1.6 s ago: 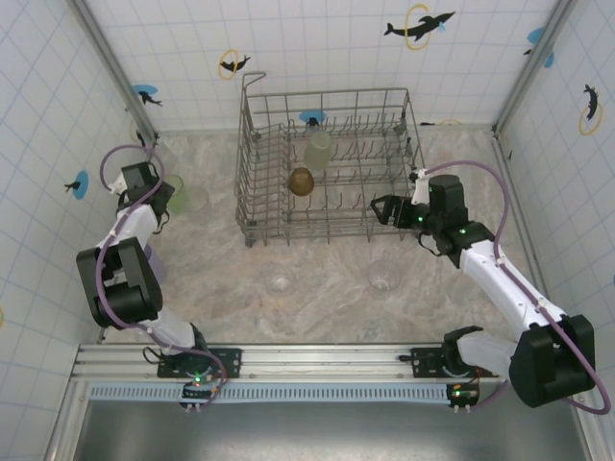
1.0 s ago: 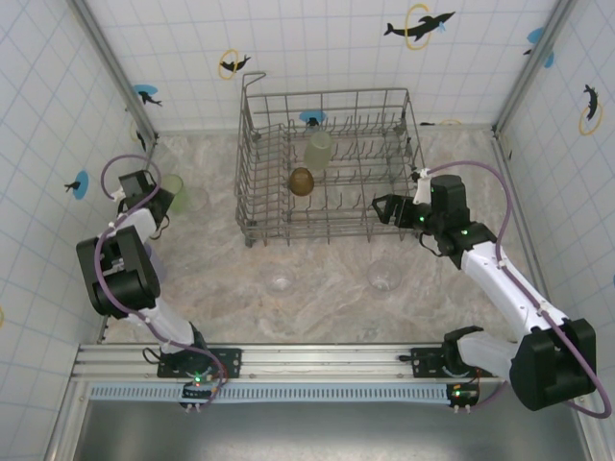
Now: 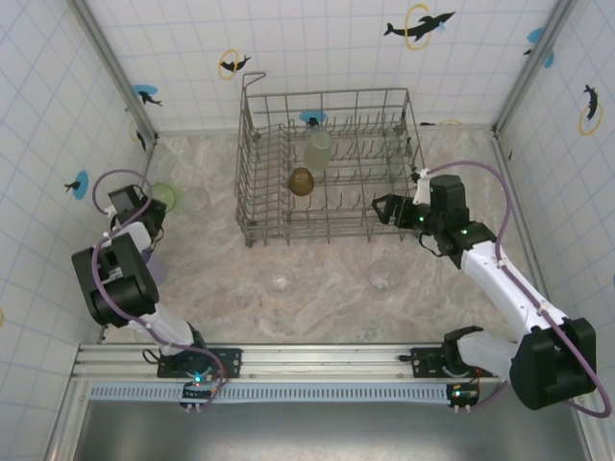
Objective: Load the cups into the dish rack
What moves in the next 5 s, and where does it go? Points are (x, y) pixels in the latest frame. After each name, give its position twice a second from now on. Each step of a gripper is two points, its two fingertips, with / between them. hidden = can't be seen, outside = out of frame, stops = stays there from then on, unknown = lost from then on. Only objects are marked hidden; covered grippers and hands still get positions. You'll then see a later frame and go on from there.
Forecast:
green translucent cup: (161, 197) (166, 185) (169, 174) (173, 162) (181, 154) (193, 148) (205, 143) (223, 135) (250, 121) (284, 117) (311, 120)
purple cup: (146, 270) (145, 273) (144, 276) (147, 275) (155, 272) (164, 269) (174, 266) (179, 263) (178, 261) (177, 259) (175, 257)
robot's left gripper: (158, 209)/(158, 208) (155, 194)/(155, 194) (163, 186)/(163, 186) (175, 176)/(175, 175) (176, 167)/(175, 167) (179, 167)/(179, 167) (196, 165)/(196, 165) (210, 149)/(210, 149) (235, 132)/(235, 132) (279, 130)/(279, 130) (298, 129)/(299, 129)
robot's right gripper: (373, 203)/(402, 206) (367, 200)/(395, 203) (361, 203)/(389, 206) (360, 201)/(388, 204) (361, 200)/(389, 202) (360, 200)/(388, 202) (350, 195)/(378, 197) (338, 175)/(365, 178) (330, 161)/(353, 168) (332, 137)/(350, 148) (333, 116)/(343, 133)

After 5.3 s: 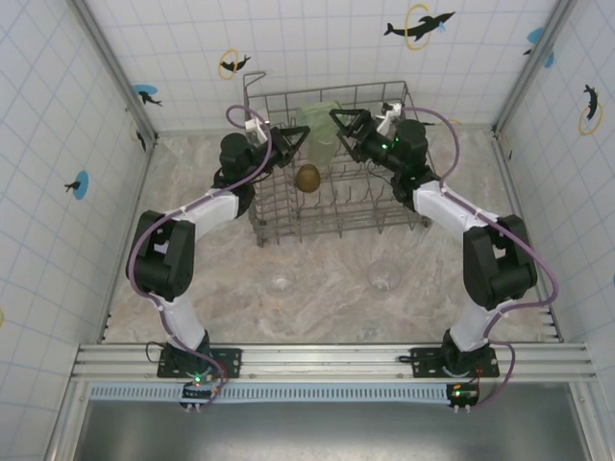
green translucent cup: (321, 121) (322, 121) (330, 119) (341, 117) (355, 115) (360, 109) (360, 124) (359, 130) (357, 143) (357, 148) (358, 149)
robot's left gripper: (309, 130)/(309, 130) (311, 130)/(311, 130) (313, 132)/(314, 128) (311, 135)/(316, 125) (299, 129)/(311, 118) (268, 139)/(291, 129) (236, 147)/(265, 137) (218, 160)/(250, 149) (206, 166)/(240, 154) (184, 180)/(219, 165) (165, 206)/(199, 187)
robot's right gripper: (333, 111)/(338, 132) (332, 103)/(333, 123) (332, 102)/(332, 118) (347, 96)/(346, 112) (362, 98)/(368, 113) (366, 90)/(382, 99) (357, 104)/(378, 109) (355, 111)/(376, 113) (350, 126)/(372, 127) (343, 132)/(372, 132) (347, 113)/(380, 114)

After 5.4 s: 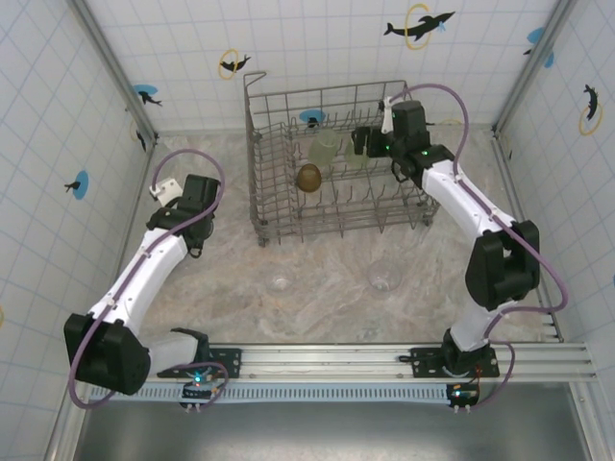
purple cup: hidden (173, 255) (173, 255) (173, 255) (172, 255) (168, 255) (160, 260) (160, 259) (161, 252) (160, 245) (156, 239)
robot's left gripper: (156, 226)/(188, 207) (153, 241)/(183, 223) (155, 242)/(184, 227) (159, 237)/(183, 225) (160, 238)/(180, 229) (165, 238)/(175, 234) (163, 234)/(163, 234) (166, 233)/(166, 233) (173, 228)/(173, 228) (158, 230)/(177, 220) (112, 239)/(140, 215)
robot's right gripper: (353, 133)/(386, 133) (365, 154)/(399, 154) (372, 164)/(405, 166) (373, 164)/(406, 166) (373, 164)/(406, 166) (373, 163)/(406, 166) (375, 162)/(408, 164) (377, 160)/(410, 163) (375, 161)/(408, 163) (353, 172)/(384, 169) (289, 208)/(315, 190)

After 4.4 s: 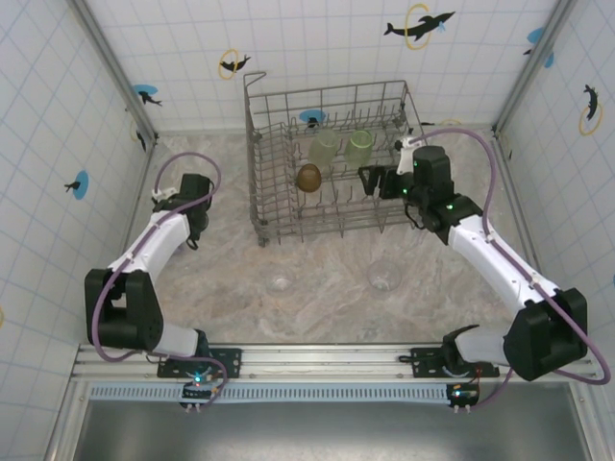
purple cup: (160, 246) (157, 240) (154, 237) (154, 237) (154, 237) (155, 237) (168, 237) (176, 241) stops
robot's left gripper: (165, 232)/(176, 227) (119, 233)/(148, 210) (95, 262)/(118, 233) (104, 254)/(125, 226) (113, 254)/(131, 226) (117, 249)/(137, 223) (137, 241)/(161, 219) (141, 245)/(166, 223) (149, 250)/(171, 226) stops
robot's right gripper: (360, 170)/(392, 169) (302, 201)/(329, 186) (240, 233)/(263, 209) (197, 240)/(218, 215) (186, 241)/(208, 217) (179, 248)/(201, 228) (179, 247)/(201, 232) (179, 255)/(200, 244) (177, 260)/(194, 252) (174, 249)/(181, 245) (180, 250)/(181, 250)

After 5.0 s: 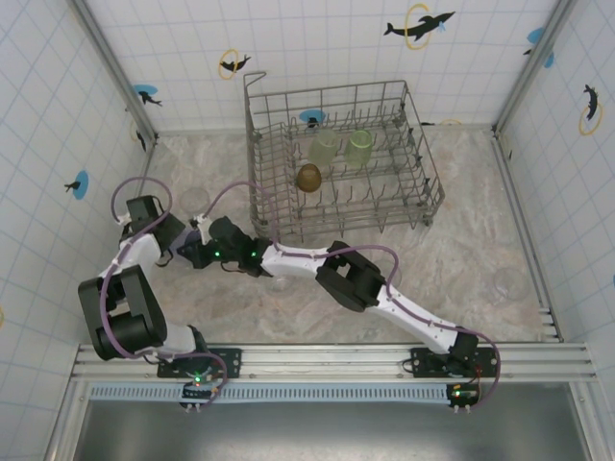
purple cup: (178, 241) (176, 239) (179, 223) (190, 173) (230, 148) (288, 149) (347, 150) (358, 145) (357, 140) stops
robot's left gripper: (150, 250)/(172, 225) (123, 243)/(144, 215) (114, 237)/(135, 208) (116, 233)/(137, 204) (147, 214)/(166, 186) (180, 168)/(203, 143) (220, 119)/(245, 97) (300, 118)/(323, 99) (324, 121)/(343, 100) (332, 125)/(350, 105) (344, 121)/(350, 111)
robot's right gripper: (180, 250)/(180, 250) (186, 257)/(186, 257) (187, 241)/(188, 241) (195, 189)/(195, 189) (246, 137)/(246, 137) (321, 149)/(322, 148) (358, 162)/(358, 161) (367, 156)/(368, 156) (366, 155)/(367, 155) stops

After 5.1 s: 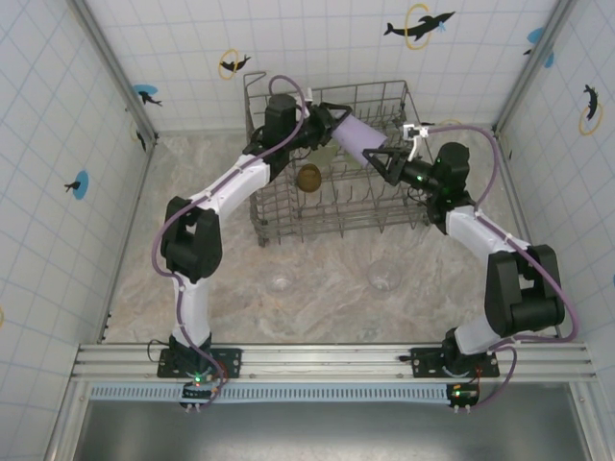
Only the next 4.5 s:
purple cup: (357, 137) (353, 139) (354, 139) (378, 137) (384, 150) (372, 155) (360, 160) (355, 168) (355, 176) (355, 178)
robot's left gripper: (344, 124)/(351, 112) (342, 121)/(352, 110) (334, 114)/(350, 109) (364, 110)/(383, 111) (376, 120)/(396, 125) (351, 96)/(374, 101) (348, 125)/(369, 130) (342, 132)/(363, 137) (342, 139)/(363, 144) (337, 139)/(369, 145)
robot's right gripper: (365, 151)/(367, 150) (371, 149)/(389, 145) (398, 150)/(427, 152) (413, 164)/(446, 169) (416, 169)/(449, 175) stops

